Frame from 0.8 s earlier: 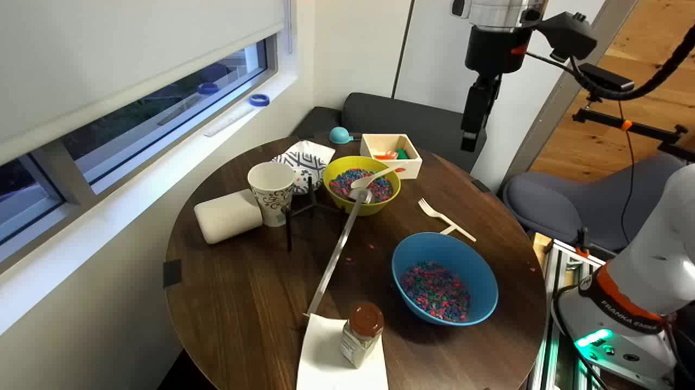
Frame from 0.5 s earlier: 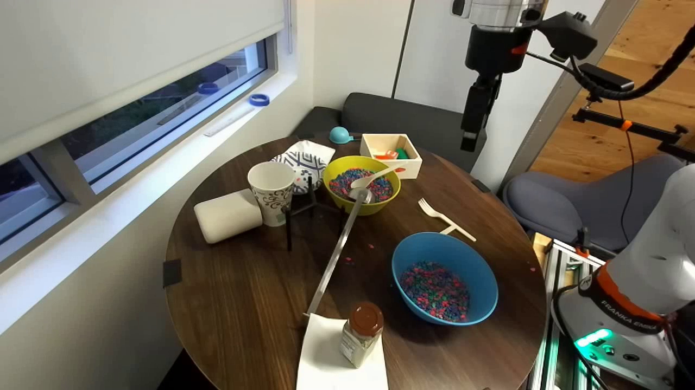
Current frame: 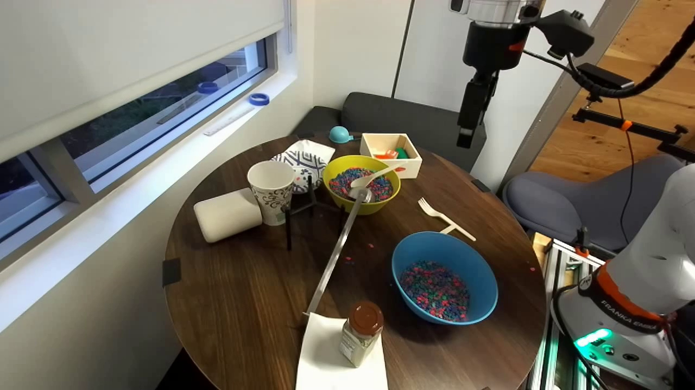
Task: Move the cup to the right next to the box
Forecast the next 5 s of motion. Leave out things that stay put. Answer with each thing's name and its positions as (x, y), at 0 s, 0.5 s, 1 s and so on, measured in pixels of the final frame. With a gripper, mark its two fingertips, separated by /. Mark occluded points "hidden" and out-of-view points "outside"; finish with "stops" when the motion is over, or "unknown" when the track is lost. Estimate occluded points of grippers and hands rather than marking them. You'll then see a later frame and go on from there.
patterned paper cup: (273, 192) (273, 192) (273, 192) (273, 192) (273, 192) (275, 158) (278, 125) (325, 99) (400, 78) (433, 73) (438, 71)
gripper: (474, 124)/(463, 146) (399, 111)/(382, 123) (345, 131)/(322, 141) (319, 149)/(295, 161) (302, 162)/(285, 170) (290, 171)/(288, 171) (284, 127)/(283, 127) (350, 59)/(349, 58) (428, 59)/(427, 58) (457, 65)/(456, 65) (459, 65)/(458, 64)

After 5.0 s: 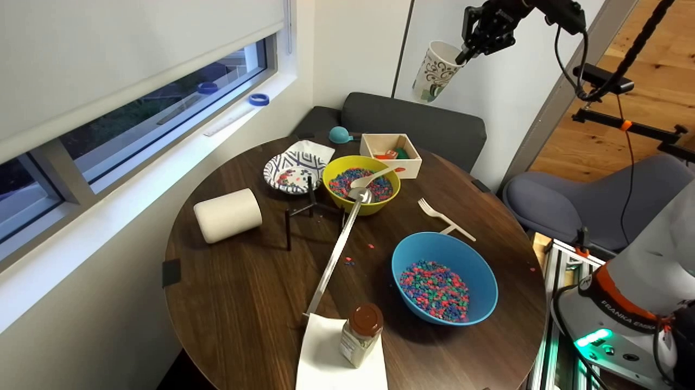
patterned paper cup: (438, 71) (441, 68) (431, 78) (416, 102) (407, 116) (403, 120) stops
gripper: (459, 65)/(458, 64) (469, 60)/(468, 59) (450, 76)/(449, 75) (434, 100)/(433, 100) (425, 110)/(424, 110) (417, 115)/(416, 115) (418, 119)/(417, 119) (421, 114)/(420, 114) (420, 114)/(419, 114) (420, 119)/(419, 119) (428, 112)/(412, 108)

